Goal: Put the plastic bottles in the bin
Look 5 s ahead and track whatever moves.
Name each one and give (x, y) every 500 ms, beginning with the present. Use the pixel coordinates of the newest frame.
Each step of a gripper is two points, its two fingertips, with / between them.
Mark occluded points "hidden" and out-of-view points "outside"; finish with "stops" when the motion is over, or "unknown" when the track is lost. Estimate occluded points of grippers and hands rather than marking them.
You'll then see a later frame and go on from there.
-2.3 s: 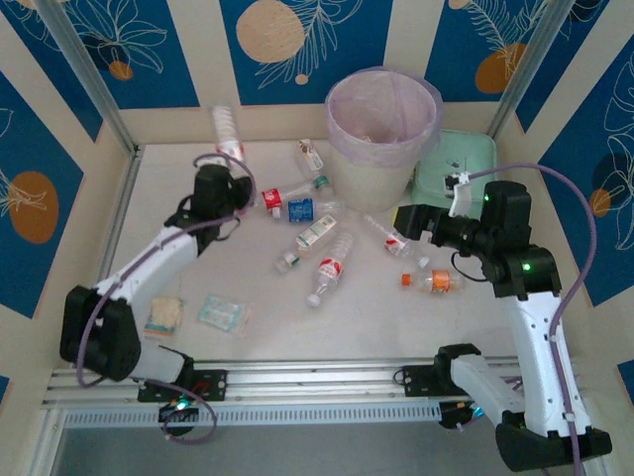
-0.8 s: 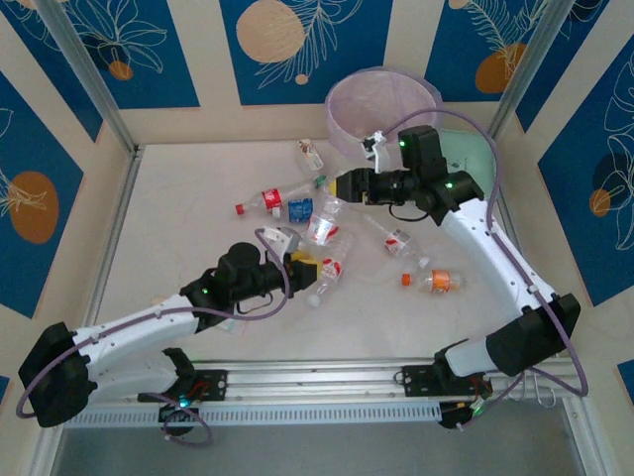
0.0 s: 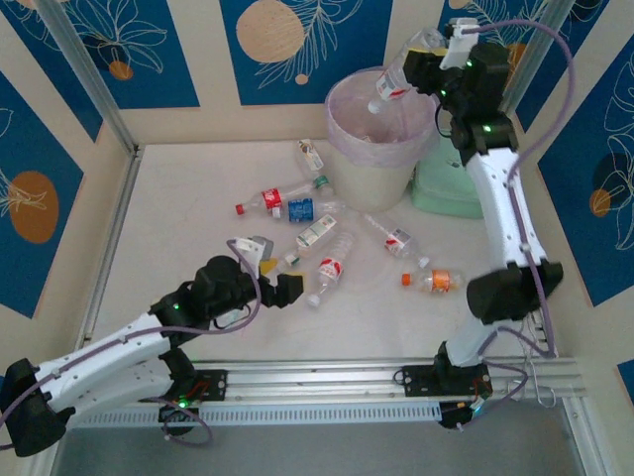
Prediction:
clear bottle with red and white label: (404, 71) (364, 87) (361, 115) (371, 137) (382, 151) (387, 152) stops
bottle with orange cap and label: (435, 281) (435, 281) (435, 281) (435, 281) (435, 281) (435, 281) (435, 281) (434, 280) (433, 276) (433, 275) (441, 266)
white bin with purple liner: (380, 139) (380, 139) (381, 139) (384, 145) (387, 152) stops
robot's left gripper: (277, 262)/(304, 275) (272, 266)/(299, 278) (270, 268)/(298, 279) (271, 269)/(299, 280) (271, 267)/(300, 277) (272, 265)/(303, 275) (280, 263)/(310, 274) (288, 260)/(318, 271) (284, 268)/(315, 276) stops
robot's right gripper: (413, 53)/(432, 52) (364, 69)/(381, 64) (356, 97)/(371, 92) (356, 135)/(369, 135) (358, 144)/(377, 144) (390, 97)/(426, 96) (442, 176)/(479, 192) (456, 249)/(471, 280) (447, 253)/(454, 281) (432, 256)/(441, 281) (446, 254)/(455, 269)

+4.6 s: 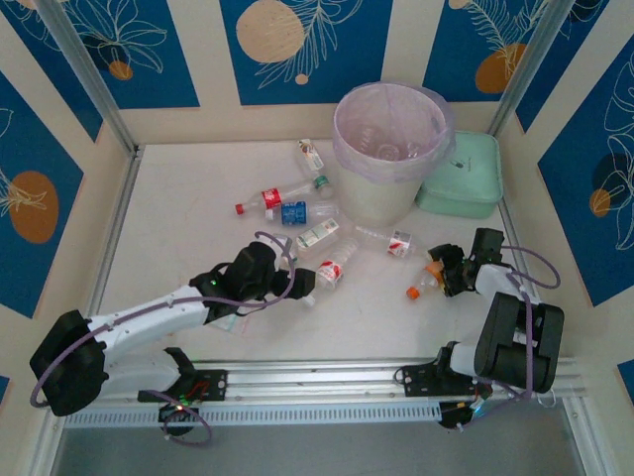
clear bottle with red and white label: (387, 152) (387, 152) (387, 152) (387, 152) (386, 151) (381, 150) hidden hidden (374, 147) stops
bottle with orange cap and label: (433, 275) (443, 264) (452, 162) (439, 93) (393, 99) (387, 127) (389, 144) (390, 150) stops
robot's left gripper: (280, 267)/(310, 274) (280, 268)/(311, 274) (281, 266)/(311, 272) (280, 266)/(310, 270) (270, 269)/(300, 271) (268, 271)/(298, 272) (266, 275)/(297, 276) (258, 274)/(290, 273) (255, 230)/(288, 223) (279, 179)/(309, 168) (296, 172)/(323, 161)
robot's right gripper: (432, 258)/(441, 281) (449, 250)/(458, 265) (484, 176)/(497, 187) (426, 62)/(444, 63) (384, 103)/(398, 97) (377, 130)/(389, 125) (376, 143)/(392, 140) (371, 129)/(405, 123) (384, 119)/(421, 116) (405, 162)/(437, 169) (424, 212)/(455, 219)

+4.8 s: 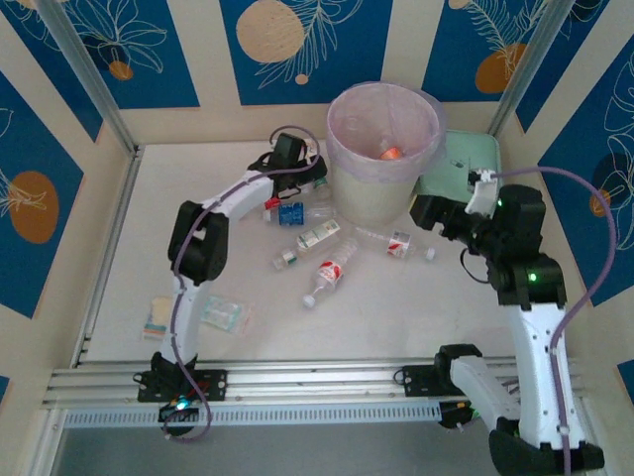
tea bottle with picture label and green neck: (313, 165) (300, 157) (287, 149) (274, 141) (288, 204) (320, 245) (334, 246) (339, 240) (408, 114) (405, 105) (390, 129)
cola bottle with red cap: (276, 199) (269, 205) (262, 211) (255, 216) stops
robot's left gripper: (290, 179)/(318, 168) (295, 180)/(322, 169) (292, 182)/(309, 174) (272, 153)/(289, 145) (279, 211)/(296, 211) (317, 256)/(331, 266) (331, 252)/(342, 263) (332, 246)/(344, 258) (297, 251)/(319, 260) (276, 261)/(299, 269) (270, 268)/(292, 275)
robot's right gripper: (417, 199)/(448, 205) (424, 220)/(454, 229) (424, 222)/(453, 232) (426, 225)/(453, 234) (386, 226)/(407, 229) (333, 227)/(358, 228) (329, 229)/(352, 232) (336, 227)/(345, 228) (405, 109)/(422, 106) (400, 96)/(415, 91) (379, 140)/(391, 137)

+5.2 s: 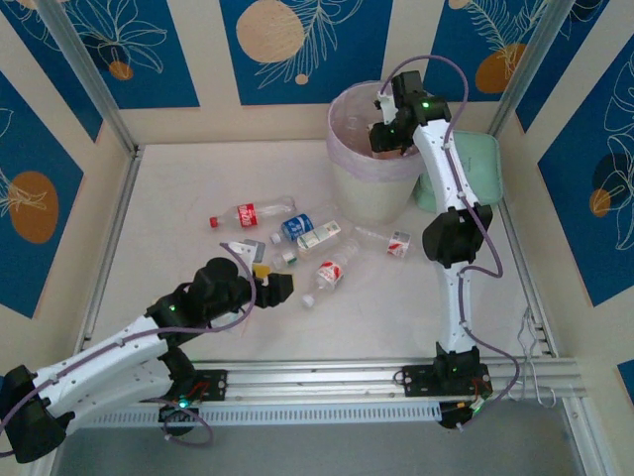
clear bottle with red and white label: (332, 271) (332, 271) (332, 271) (332, 271) (332, 271) (334, 269) (338, 262) (359, 259) (362, 260) (400, 172) (425, 102)
robot's left gripper: (269, 269)/(292, 275) (266, 271)/(292, 278) (267, 274)/(296, 282) (291, 276)/(320, 290) (301, 286)/(329, 303) (315, 282)/(336, 296) (319, 280)/(334, 289) (342, 272)/(353, 283) (343, 271)/(358, 286) (326, 265)/(349, 288) (287, 273)/(316, 287)
robot's right gripper: (377, 146)/(389, 143) (365, 149)/(385, 145) (364, 139)/(396, 134) (409, 130)/(443, 135) (412, 192)/(442, 201) (410, 215)/(437, 226) (391, 224)/(409, 239) (364, 229)/(383, 242) (373, 231)/(383, 237) (408, 183)/(422, 186) (442, 66)/(462, 66)

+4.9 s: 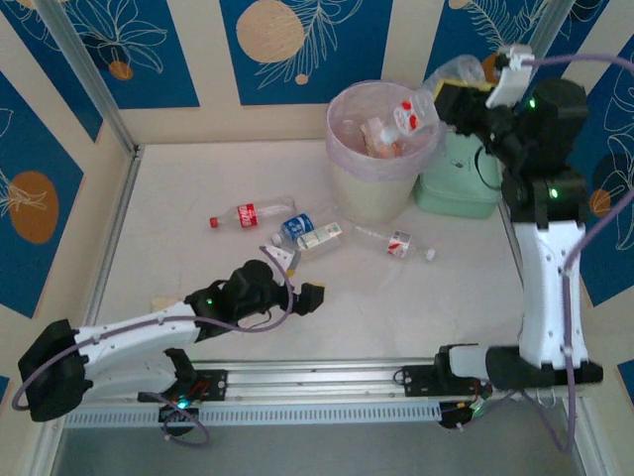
clear bottle with red and white label: (431, 101) (399, 107) (388, 114) (386, 115) (395, 119) (388, 139) (379, 142) (378, 145) (378, 148) (377, 150) (373, 151)
robot's left gripper: (294, 271)/(322, 285) (272, 275)/(301, 285) (270, 277)/(299, 287) (271, 278)/(300, 288) (272, 281)/(302, 290) (273, 280)/(303, 289) (273, 280)/(303, 289) (275, 280)/(305, 289) (278, 278)/(307, 287) (277, 277)/(306, 286) (274, 266)/(305, 274)
robot's right gripper: (444, 85)/(463, 85) (401, 87)/(418, 85) (393, 99)/(409, 97) (376, 105)/(392, 103) (404, 88)/(422, 85) (393, 133)/(409, 131) (378, 144)/(392, 142) (370, 145)/(396, 142) (382, 116)/(406, 114) (367, 136)/(374, 136) (371, 126)/(391, 125)

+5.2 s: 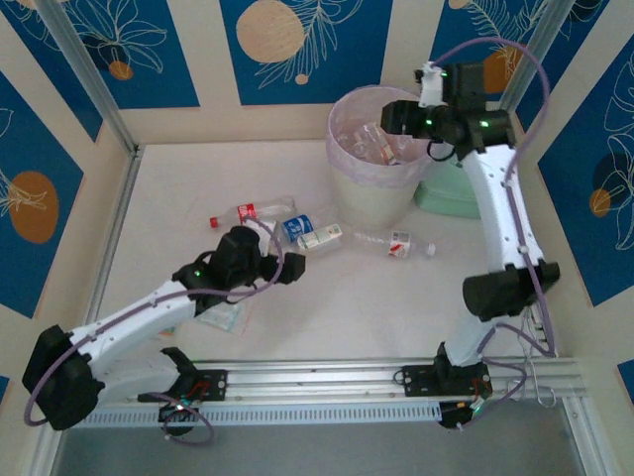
tea bottle with picture label and green neck: (378, 145) (378, 145) (378, 145) (378, 145) (378, 145) (378, 145) (378, 145) (378, 145) (376, 145) (365, 145) (353, 146)
clear bottle with red and white label: (371, 152) (371, 152) (371, 152) (371, 152) (371, 152) (371, 152) (371, 152) (371, 152) (370, 152) (363, 153) (356, 154)
square bottle with pale label: (313, 243) (313, 243) (312, 241) (311, 238) (305, 236) (311, 241) (330, 220) (386, 126) (377, 92) (378, 108) (380, 124)
white bin with purple liner: (381, 156) (381, 156) (381, 156) (381, 156) (381, 156) (381, 156) (381, 156) (381, 156) (380, 156) (373, 155) (367, 155)
robot's left gripper: (270, 250)/(301, 258) (289, 233)/(316, 251) (291, 240)/(309, 259) (293, 245)/(304, 256) (287, 250)/(300, 259) (298, 258)/(310, 267) (296, 254)/(318, 270) (273, 250)/(303, 264) (253, 261)/(285, 272) (253, 265)/(285, 277) (254, 266)/(286, 277)
robot's right gripper: (387, 118)/(413, 119) (419, 177)/(445, 185) (425, 215)/(450, 225) (423, 217)/(444, 230) (379, 231)/(393, 242) (325, 230)/(349, 236) (332, 225)/(346, 228) (414, 106)/(437, 105) (375, 89)/(396, 86) (386, 91)/(403, 94) (389, 110)/(406, 118)

